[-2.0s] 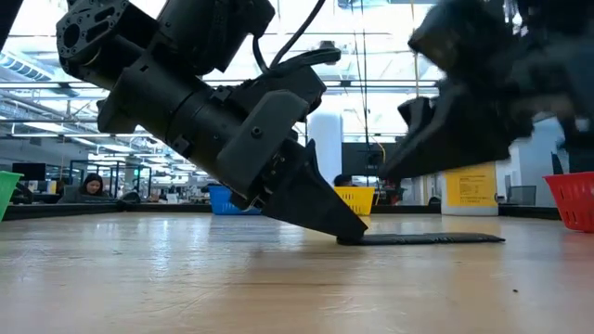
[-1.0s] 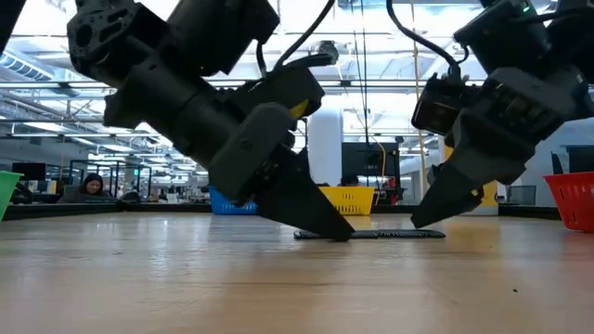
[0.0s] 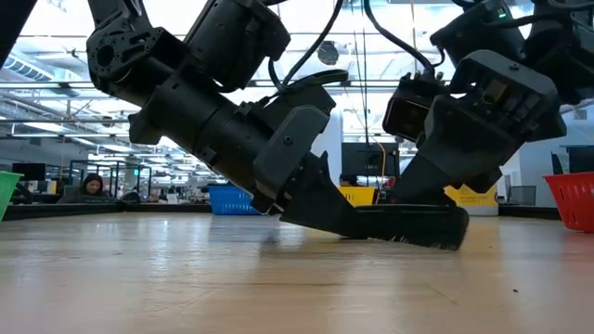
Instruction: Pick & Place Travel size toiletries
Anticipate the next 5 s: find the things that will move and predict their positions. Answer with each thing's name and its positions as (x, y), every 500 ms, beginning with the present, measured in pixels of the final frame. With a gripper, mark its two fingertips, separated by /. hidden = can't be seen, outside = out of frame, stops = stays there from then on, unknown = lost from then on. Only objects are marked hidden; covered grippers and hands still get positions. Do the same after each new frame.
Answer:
black comb: (396, 225) (392, 213) (366, 166) (346, 134) hidden hidden hidden hidden hidden hidden hidden
robot's left gripper: (340, 274)/(340, 274) (349, 232)/(349, 231) (307, 46)/(307, 45) (320, 64)/(324, 47) (324, 86)/(326, 79) (262, 29)/(262, 28) outside outside outside outside (223, 76)/(222, 71)
robot's right gripper: (387, 197)/(373, 234) (371, 226)/(369, 234) (341, 167)/(341, 168) (327, 129)/(326, 130) (327, 127)/(327, 129) (339, 120)/(331, 136) (344, 118)/(333, 140) (347, 110)/(334, 133) (347, 114)/(335, 136) (348, 116)/(335, 137) (371, 119)/(366, 126)

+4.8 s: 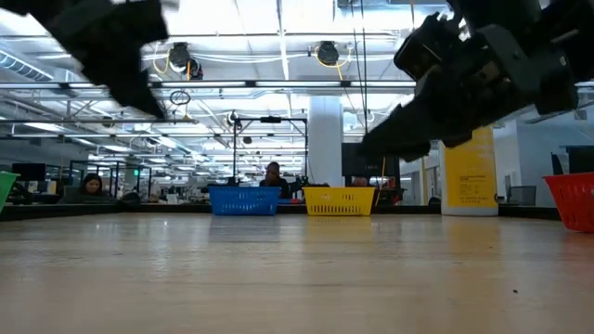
robot's left gripper: (163, 123)/(161, 118) (228, 95)/(229, 93) (229, 93)/(230, 93) (229, 94)/(230, 93) (229, 94)/(230, 93) (211, 80)/(211, 79) (156, 74)/(155, 72) (135, 76)/(133, 75) (136, 75)/(134, 73) stops
robot's right gripper: (356, 141)/(349, 152) (417, 92)/(414, 95) (472, 64)/(472, 65) (478, 88)/(478, 88) (479, 97)/(478, 97) (479, 96)/(478, 97) (478, 95)/(478, 95) (478, 95)/(478, 95) (478, 92)/(477, 92) (478, 92)/(477, 92) (477, 100)/(477, 100)

